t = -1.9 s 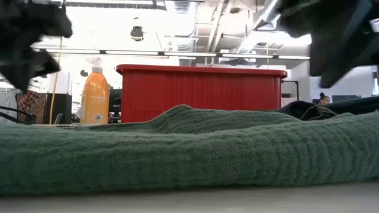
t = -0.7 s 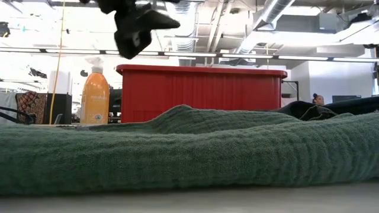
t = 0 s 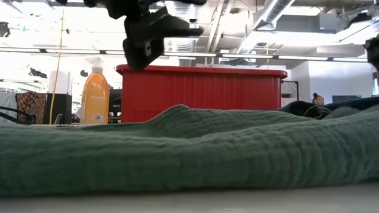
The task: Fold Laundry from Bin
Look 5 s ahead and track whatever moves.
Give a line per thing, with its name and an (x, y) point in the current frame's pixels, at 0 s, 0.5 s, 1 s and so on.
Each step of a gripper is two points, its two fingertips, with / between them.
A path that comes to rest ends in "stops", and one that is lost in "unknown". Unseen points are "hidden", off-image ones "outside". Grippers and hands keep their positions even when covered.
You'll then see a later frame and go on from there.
green crinkled garment: (200, 151) (228, 135) (234, 121) (230, 117) (212, 118) (184, 122) (156, 126) (151, 127) (149, 128) (155, 135) (160, 139)
left gripper: (204, 31)/(206, 1) (213, 106)/(219, 87) (280, 125)/(295, 109) (197, 62)/(194, 71) (164, 37)/(158, 51) (164, 38)/(163, 43) (163, 38)/(169, 35) (139, 35)/(148, 31) (111, 38)/(119, 35) (60, 66)/(52, 69) (58, 50)/(71, 56)
right gripper: outside outside outside outside outside outside (268, 38)/(277, 56) (255, 73)/(251, 75) (251, 100)/(241, 94) (251, 107)/(240, 102) (240, 106)/(234, 100)

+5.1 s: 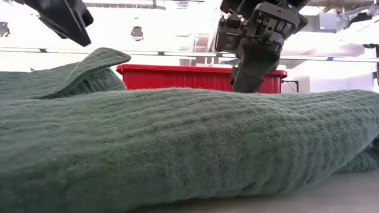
green crinkled garment: (160, 139) (160, 139) (157, 137) (148, 138) stops
left gripper: (66, 39)/(89, 45) (80, 77)/(64, 78) (74, 70)/(68, 72) (46, 64)/(40, 63) (58, 50)/(67, 46) (89, 99)/(98, 102) (90, 105)/(98, 107) (91, 111)/(99, 113) (93, 113)/(100, 115) (97, 103)/(103, 104) (99, 103)/(104, 104)
right gripper: (237, 105)/(232, 99) (240, 101)/(237, 96) (236, 101)/(233, 96) (226, 97)/(224, 92) (223, 98)/(222, 93) (223, 98)/(222, 94) (216, 104)/(216, 100) (210, 110)/(210, 106) (203, 112)/(205, 109) (194, 98)/(198, 97) (197, 105)/(199, 102)

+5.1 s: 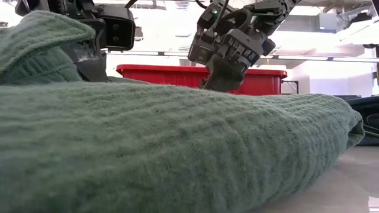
green crinkled garment: (147, 136) (147, 136) (137, 136) (120, 137) (107, 137) (107, 137) (106, 138) (131, 131) (250, 101) (283, 87) (309, 77)
left gripper: (99, 104)/(105, 105) (99, 104)/(105, 105) (97, 106)/(103, 108) (92, 111)/(99, 113) (89, 115)/(96, 116) (90, 90)/(103, 93) (90, 56)/(105, 62) (83, 59)/(95, 64) (96, 47)/(103, 49) (103, 48)/(110, 47) (119, 44)/(122, 34)
right gripper: (198, 108)/(200, 104) (205, 114)/(207, 111) (203, 114)/(208, 110) (196, 108)/(206, 104) (195, 103)/(209, 101) (212, 107)/(235, 113) (221, 110)/(244, 112) (228, 86)/(235, 84) (262, 43)/(269, 38) (313, 34)/(319, 31) (335, 39)/(341, 37)

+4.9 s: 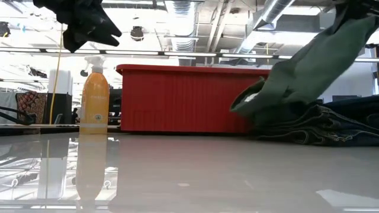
green crinkled garment: (308, 73) (314, 89) (314, 100) stops
dark grey drawstring shorts: hidden hidden hidden hidden hidden hidden hidden hidden hidden (207, 50) (221, 30)
left gripper: (118, 45)/(121, 35) (120, 43)/(123, 32) (119, 43)/(122, 32) (114, 46)/(117, 37) (104, 53)/(110, 53) (121, 62)/(126, 59) (138, 72)/(143, 65) (141, 73)/(147, 66) (142, 72)/(148, 64) (142, 69)/(146, 60) (122, 41)/(131, 32)
right gripper: (332, 34)/(339, 31) (345, 62)/(351, 60) (348, 71)/(356, 71) (343, 67)/(351, 69) (361, 91)/(365, 88) (292, 79)/(298, 78) (223, 67)/(231, 67) (206, 87)/(215, 87) (200, 89)/(205, 89) outside outside

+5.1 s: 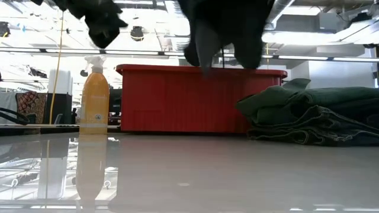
dark grey drawstring shorts: (225, 25) (204, 98) (236, 133) (234, 133) (234, 133) (228, 128) (221, 122) (213, 115) (186, 108) (158, 101) (133, 95)
left gripper: (117, 34)/(127, 25) outside (124, 1)/(138, 1) (160, 2)/(175, 0) outside outside outside outside outside outside (148, 8)/(153, 7)
right gripper: outside outside (262, 26)/(267, 27) (261, 45)/(266, 46) outside outside outside outside outside outside (230, 83)/(243, 96)

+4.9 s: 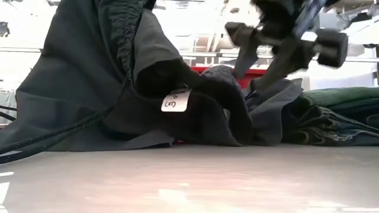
dark grey drawstring shorts: (136, 95) (121, 95) (115, 91) (123, 81) (124, 80) (117, 95) (118, 103) (120, 106) (120, 105) (121, 101) (123, 97)
left gripper: (148, 8)/(153, 7) outside outside outside outside (66, 36)/(72, 33) (66, 49)/(71, 46) (62, 59)/(68, 57) (62, 57)/(67, 55) (63, 51)/(68, 49) (64, 45)/(69, 43)
right gripper: (237, 79)/(252, 95) (202, 96)/(211, 103) (181, 106)/(186, 108) outside outside (198, 65)/(208, 71) (217, 62)/(233, 65) (241, 69)/(251, 62) (234, 75)/(238, 67) (224, 58)/(229, 54) (214, 41)/(220, 41)

